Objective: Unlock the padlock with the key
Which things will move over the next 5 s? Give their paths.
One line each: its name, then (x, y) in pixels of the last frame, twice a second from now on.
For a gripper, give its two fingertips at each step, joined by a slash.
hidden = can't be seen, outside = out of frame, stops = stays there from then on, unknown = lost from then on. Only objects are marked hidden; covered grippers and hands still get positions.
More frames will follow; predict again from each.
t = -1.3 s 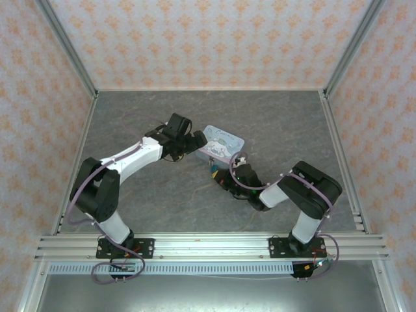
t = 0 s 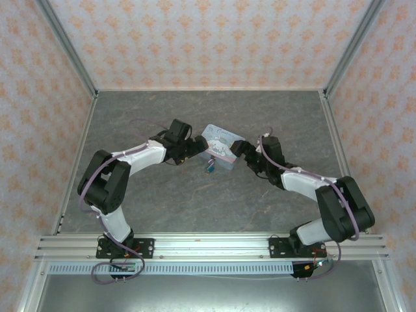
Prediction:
light blue cartoon tin box: (220, 147) (217, 148) (214, 148) (212, 151) (212, 152) (212, 152) (212, 151) (212, 151) (214, 152) stops
small teal padlock: (210, 168) (210, 168) (214, 168) (218, 168) (218, 168) (218, 168) (218, 168) (218, 169) (220, 173) stops
small silver key: (207, 172) (207, 173) (211, 173) (215, 173) (216, 173) (216, 173) (216, 173) (216, 174) (216, 177) (217, 179) (218, 180)
robot's left gripper: (187, 156)/(204, 147) (186, 160)/(203, 151) (190, 166)/(207, 157) (190, 171)/(209, 162) (179, 166)/(197, 154) (185, 169)/(202, 158) (187, 168)/(203, 157) stops
robot's right gripper: (233, 147)/(245, 158) (226, 141)/(238, 151) (220, 133)/(231, 141) (224, 127)/(234, 134) (229, 153)/(239, 158) (221, 162)/(228, 165) (218, 161)/(224, 164) (217, 162)/(222, 164) (219, 165)/(223, 167) (220, 167)/(223, 168) (221, 170)/(224, 170)

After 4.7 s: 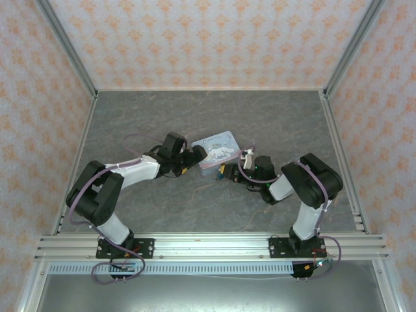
small teal padlock: (220, 175) (220, 176) (220, 176) (222, 174) (226, 168) (232, 163) (240, 168) (241, 191) (240, 196) stops
small silver key: (218, 179) (218, 181) (218, 181) (220, 179) (222, 174) (228, 168) (238, 172) (239, 196) (238, 201) stops
robot's left gripper: (188, 167)/(204, 156) (188, 167)/(204, 156) (187, 167)/(204, 156) (187, 167)/(203, 156) (190, 170)/(207, 158) (188, 171)/(205, 160) (179, 152)/(198, 143) (166, 152)/(187, 145) (161, 150)/(182, 144) (127, 147)/(153, 141) (110, 155)/(136, 149)
robot's right gripper: (221, 169)/(223, 169) (221, 170)/(224, 171) (223, 171)/(223, 171) (225, 169)/(225, 169) (230, 165)/(230, 165) (237, 159)/(237, 159) (246, 161)/(246, 161) (244, 189)/(244, 189) (240, 177)/(251, 180) (273, 154)/(296, 159) (282, 151)/(304, 156)

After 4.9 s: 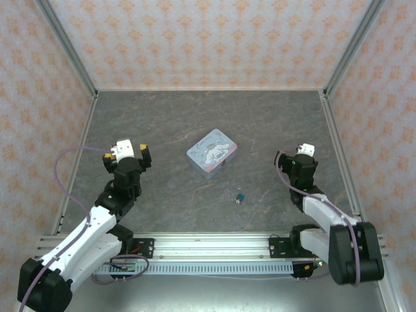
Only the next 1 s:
robot's left gripper: (113, 152)/(140, 146) (105, 160)/(129, 152) (117, 156)/(141, 151)
robot's right gripper: (283, 152)/(306, 158) (280, 149)/(301, 153) (279, 141)/(300, 145)

